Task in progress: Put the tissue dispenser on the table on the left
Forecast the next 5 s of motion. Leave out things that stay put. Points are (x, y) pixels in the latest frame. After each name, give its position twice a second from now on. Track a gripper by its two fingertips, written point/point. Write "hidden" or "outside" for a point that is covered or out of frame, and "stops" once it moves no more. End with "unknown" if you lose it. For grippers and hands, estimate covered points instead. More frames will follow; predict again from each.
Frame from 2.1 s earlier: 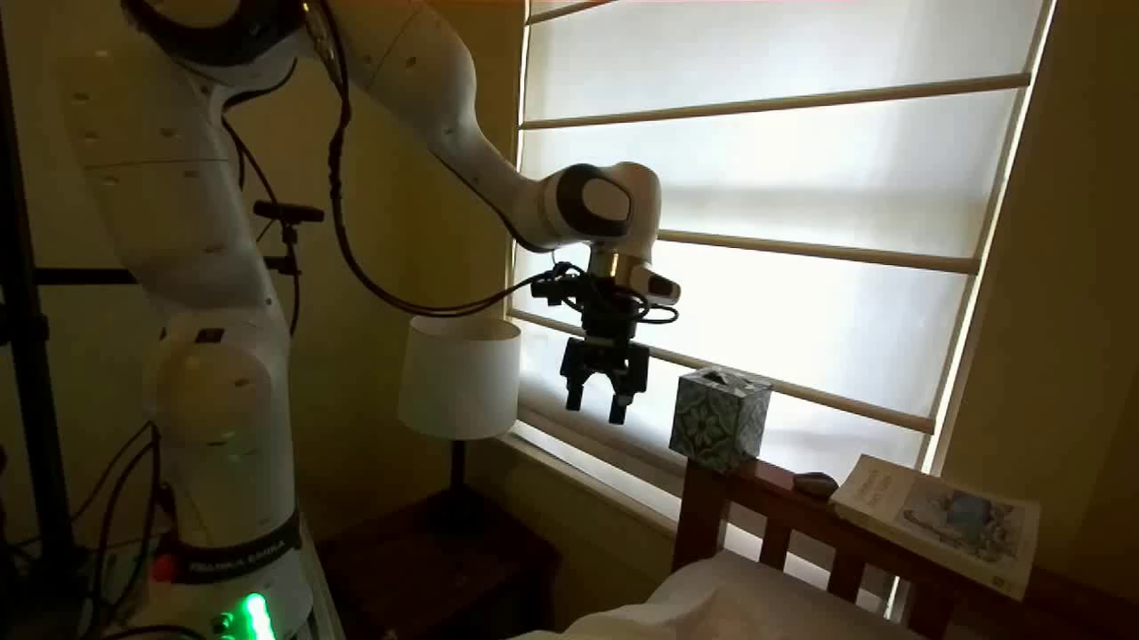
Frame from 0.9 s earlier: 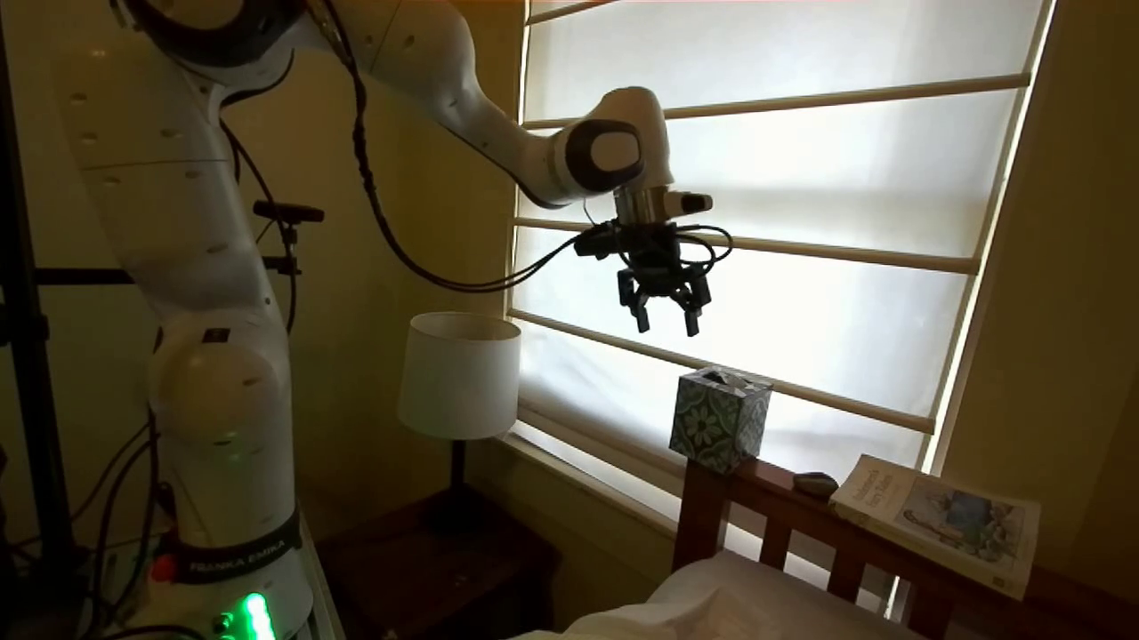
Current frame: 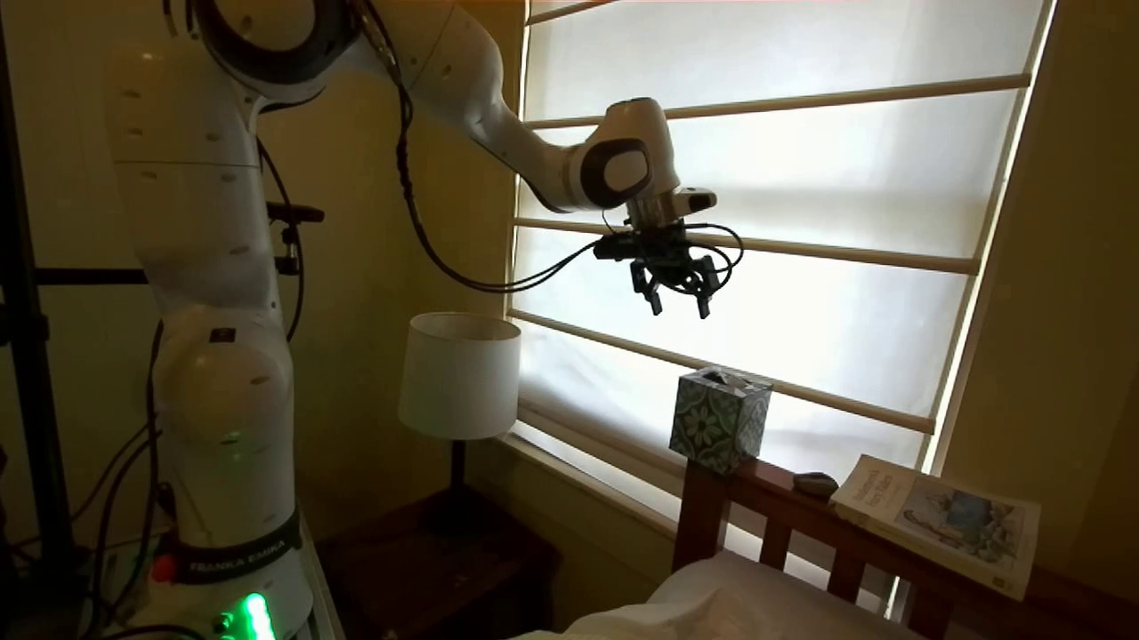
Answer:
patterned tissue box: (721, 420) (721, 420) (721, 420) (721, 420) (719, 419) (711, 414) (706, 410) (687, 389) (656, 384) (614, 394) (572, 405)
gripper: (705, 316)/(662, 314) (713, 345)/(670, 341) (728, 362)/(683, 359) (728, 371)/(684, 367) (720, 373)/(676, 369) (701, 376)/(679, 373) (692, 376)/(687, 375) (683, 349)/(681, 349) (611, 334)/(610, 334) (541, 358)/(539, 358) (534, 380)/(533, 380)

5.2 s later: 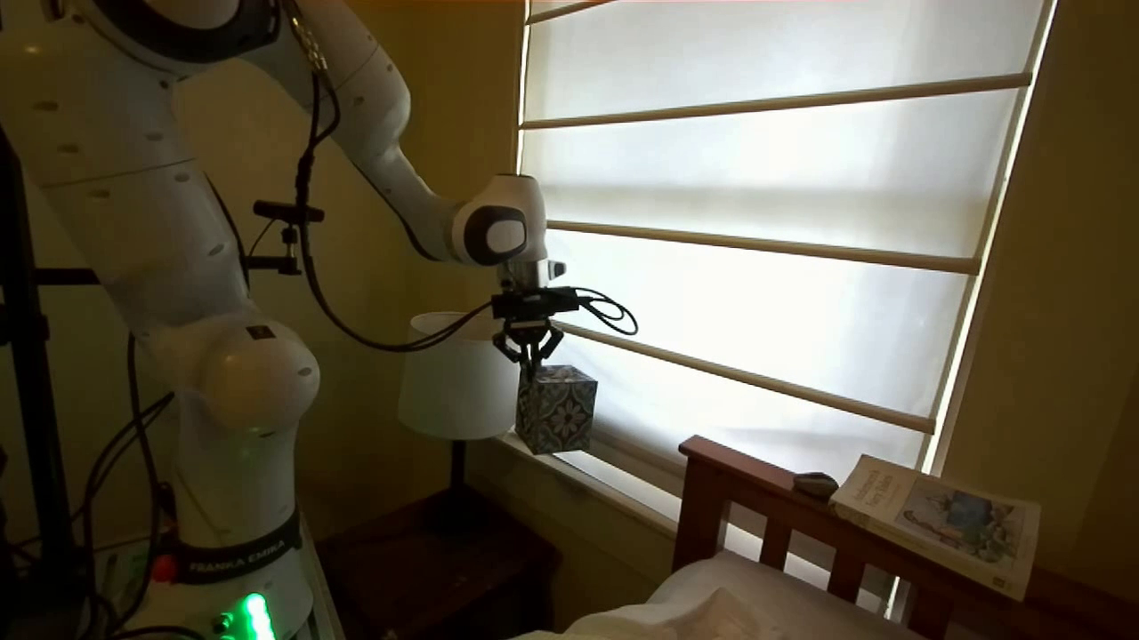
patterned tissue box: (555, 409) (532, 399) (508, 394) (512, 411) (496, 437) (495, 445) (493, 453) (493, 468) (494, 486) (492, 491) (501, 491)
gripper: (534, 379)/(533, 379) (513, 370)/(512, 370) (491, 362)/(490, 362) (502, 376)/(501, 376) (498, 403)/(497, 402) (484, 427)/(483, 426) (492, 418)/(491, 417) (515, 438)/(514, 437) (509, 469)/(509, 468) (507, 472)/(507, 471) (517, 473)/(517, 472)

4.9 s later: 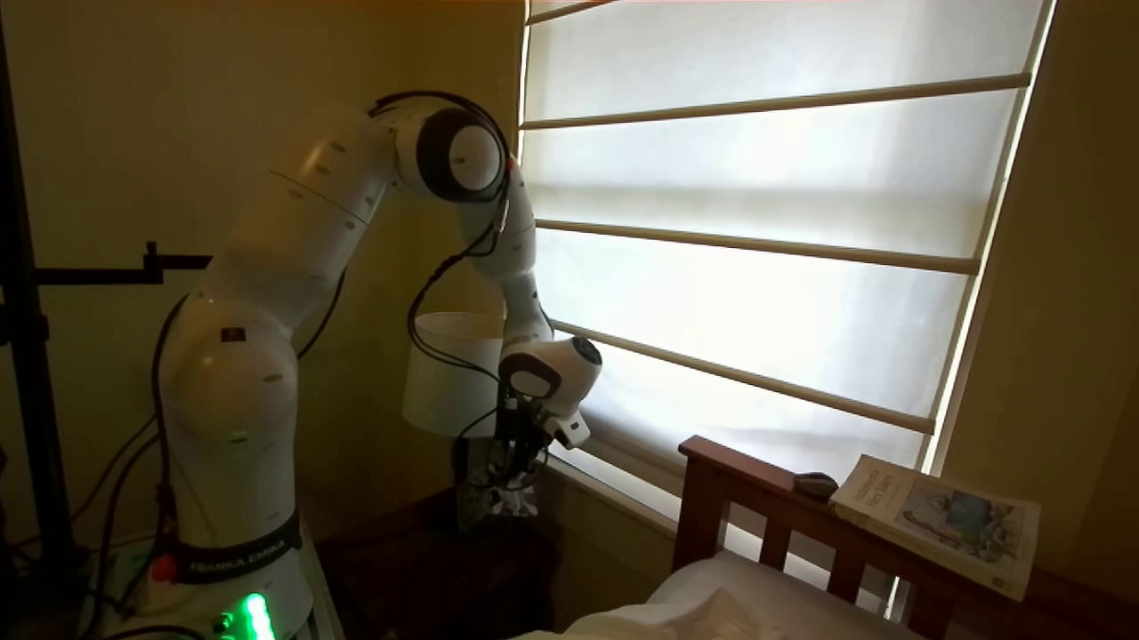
patterned tissue box: (496, 491) (504, 501) (513, 517) (510, 515) (502, 506) (496, 504) (489, 501) (488, 501) (494, 508) stops
gripper: (512, 473)/(512, 472) (516, 476)/(516, 475) (523, 497)/(523, 496) (517, 491)/(517, 490) (507, 481)/(506, 480) (505, 480)/(505, 479) (497, 477)/(497, 476) (497, 476)/(497, 475) (499, 484)/(494, 470) (510, 494)/(501, 464) (531, 522)/(528, 488)

